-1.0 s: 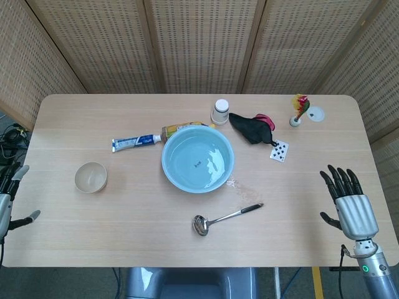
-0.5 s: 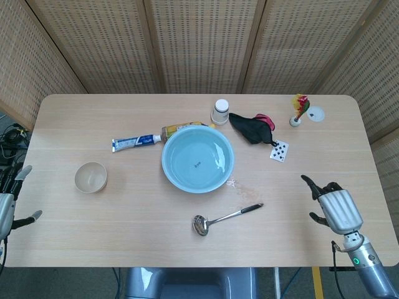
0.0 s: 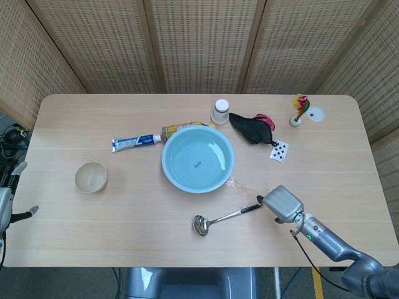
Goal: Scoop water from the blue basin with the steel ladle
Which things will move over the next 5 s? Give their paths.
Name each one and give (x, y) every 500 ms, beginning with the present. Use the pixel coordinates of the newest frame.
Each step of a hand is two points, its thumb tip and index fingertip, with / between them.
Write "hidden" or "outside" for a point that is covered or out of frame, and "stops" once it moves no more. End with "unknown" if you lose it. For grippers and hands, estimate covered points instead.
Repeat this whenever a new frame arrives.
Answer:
steel ladle: (224, 218) (224, 218) (224, 218) (224, 218) (226, 222) (234, 221) (243, 215) (248, 207) (239, 179) (226, 149) (222, 139)
right robot hand: (276, 220)/(259, 200) (256, 220)/(241, 203) (250, 217)/(239, 205) (245, 214)/(239, 208) (244, 213)/(239, 209) (251, 211)/(247, 207) (262, 208)/(259, 204) (268, 201)/(265, 196) (262, 174)/(259, 169) (244, 146)/(241, 140) (231, 138)/(229, 132)

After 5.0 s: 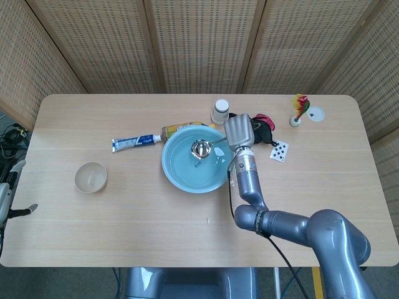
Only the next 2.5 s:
steel ladle: (222, 139) (221, 144) (223, 149) (227, 152) (234, 147) (237, 146)
left robot hand: (37, 205)/(25, 161) (37, 204)/(25, 161) (38, 205)/(27, 161) (40, 206)/(29, 162) (42, 207)/(32, 163) (43, 207)/(34, 164)
right robot hand: (231, 138)/(229, 132) (224, 144)/(226, 137) (225, 149)/(227, 142) (230, 152)/(231, 144) (240, 148)/(239, 141) (243, 146)/(241, 140)

